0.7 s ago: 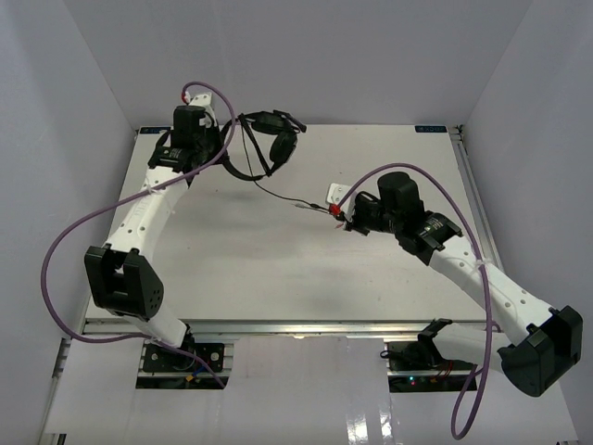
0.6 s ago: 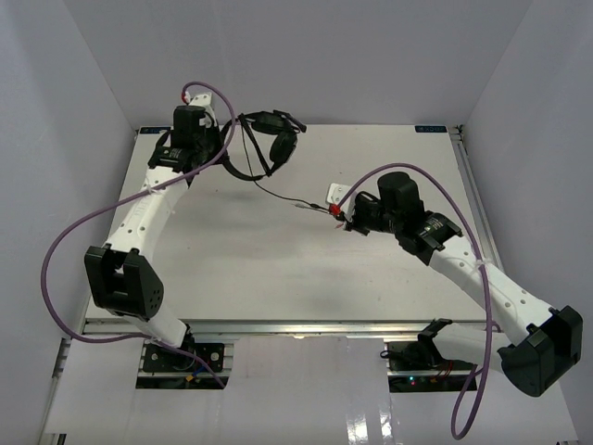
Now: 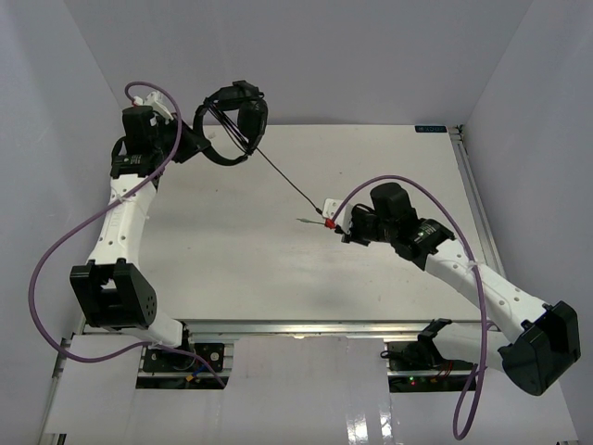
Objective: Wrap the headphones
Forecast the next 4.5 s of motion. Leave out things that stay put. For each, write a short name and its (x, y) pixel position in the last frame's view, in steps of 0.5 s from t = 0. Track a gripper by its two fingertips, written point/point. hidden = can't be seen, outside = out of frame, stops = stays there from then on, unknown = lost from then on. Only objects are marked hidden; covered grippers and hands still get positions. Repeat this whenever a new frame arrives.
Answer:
black headphones with cable: (233, 122) (253, 144) (280, 215) (297, 225) (312, 232) (315, 231) (310, 225) (305, 224) (300, 226) (296, 228)
robot's left gripper: (206, 142)/(208, 141) (216, 154)/(218, 153) (253, 202)/(254, 203) (278, 211)/(279, 212) (293, 217)/(294, 219) (289, 210)/(290, 211) (284, 209)/(285, 210) (280, 215)/(282, 215) (271, 208)/(280, 210) (265, 200)/(289, 206)
robot's right gripper: (336, 228)/(336, 228) (313, 224)/(313, 223) (332, 176)/(332, 175) (336, 171)/(336, 170) (324, 183)/(324, 182) (334, 186)/(334, 186) (314, 210)/(314, 210) (310, 220)/(310, 220) (325, 212)/(333, 207) (345, 207)/(359, 198)

